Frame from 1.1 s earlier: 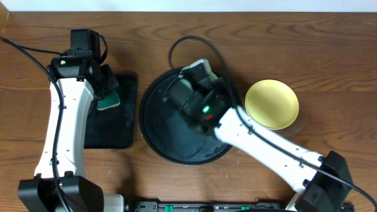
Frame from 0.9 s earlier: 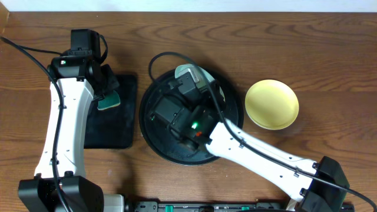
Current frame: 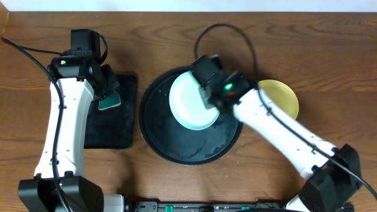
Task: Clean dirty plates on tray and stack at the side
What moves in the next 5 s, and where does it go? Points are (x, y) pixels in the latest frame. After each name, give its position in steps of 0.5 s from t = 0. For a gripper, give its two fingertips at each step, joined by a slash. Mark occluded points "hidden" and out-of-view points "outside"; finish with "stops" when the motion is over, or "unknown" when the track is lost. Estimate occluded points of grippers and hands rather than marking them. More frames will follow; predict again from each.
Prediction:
mint green plate: (194, 100) (247, 92) (286, 89) (272, 102) stops
green and yellow sponge: (108, 97) (109, 97) (110, 97) (110, 99) (111, 104) (116, 109) stops
robot's left gripper: (102, 89)/(103, 88) (104, 89)/(105, 88) (104, 89)/(105, 88) (104, 91)/(105, 90) (108, 95)/(109, 95) (109, 111)/(125, 108) (95, 92)/(118, 88) (90, 88)/(114, 83) stops
robot's right gripper: (219, 90)/(219, 90) (295, 78)/(295, 78) (313, 103)/(313, 103) (294, 110)/(300, 113) (290, 92)/(314, 100) (282, 88)/(307, 94) (285, 80)/(313, 87) (307, 81)/(347, 87) (318, 111)/(364, 113) (296, 105)/(336, 102) (276, 119)/(310, 115)

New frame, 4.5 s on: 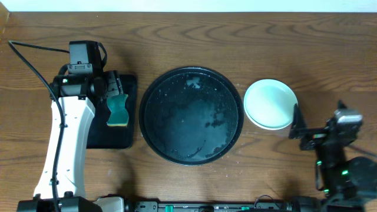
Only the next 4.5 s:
robot's left gripper: (90, 88)/(114, 83) (90, 88)/(114, 83) (90, 88)/(114, 83) (90, 88)/(114, 83) (88, 85)/(113, 80) (87, 104)/(113, 98) (93, 121)/(118, 117) (96, 123)/(121, 120) stops
robot's right gripper: (296, 105)/(336, 102) (276, 119)/(310, 115) (274, 122)/(307, 118) stops

